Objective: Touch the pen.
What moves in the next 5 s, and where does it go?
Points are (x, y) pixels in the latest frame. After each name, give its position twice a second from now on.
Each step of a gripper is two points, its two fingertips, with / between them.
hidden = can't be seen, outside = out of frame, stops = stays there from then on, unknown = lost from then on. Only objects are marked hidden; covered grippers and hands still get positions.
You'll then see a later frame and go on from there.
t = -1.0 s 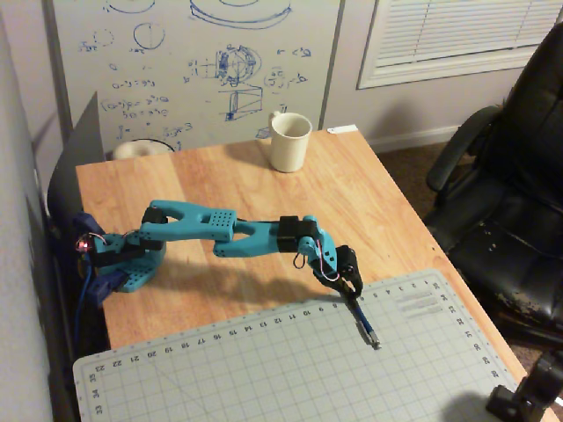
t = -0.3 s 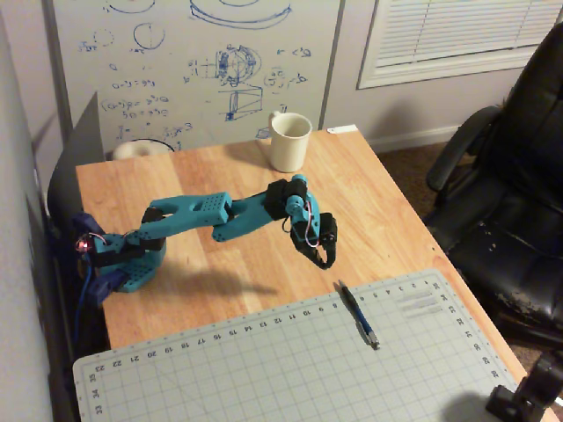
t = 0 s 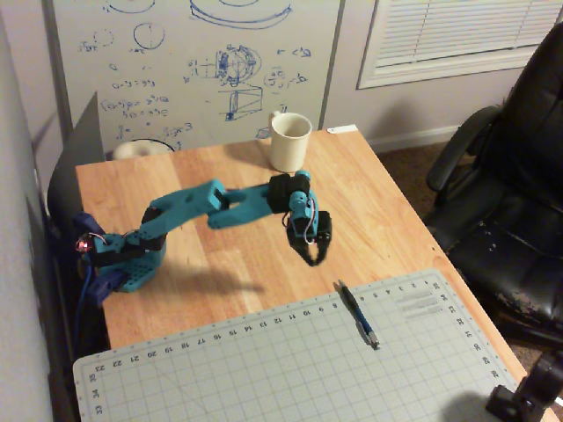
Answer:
blue and black pen: (359, 315) (359, 315) (359, 315) (359, 315) (359, 315) (359, 315) (359, 315) (359, 315) (365, 311) (369, 303) (365, 298)
robot gripper: (312, 266)/(318, 264) (228, 229)/(234, 228) (207, 240)/(211, 237) (217, 246)/(221, 243) (241, 213)/(245, 209) (308, 212)/(313, 208) (335, 245)/(340, 242) (348, 284)/(354, 281) (351, 293)/(357, 290) stops

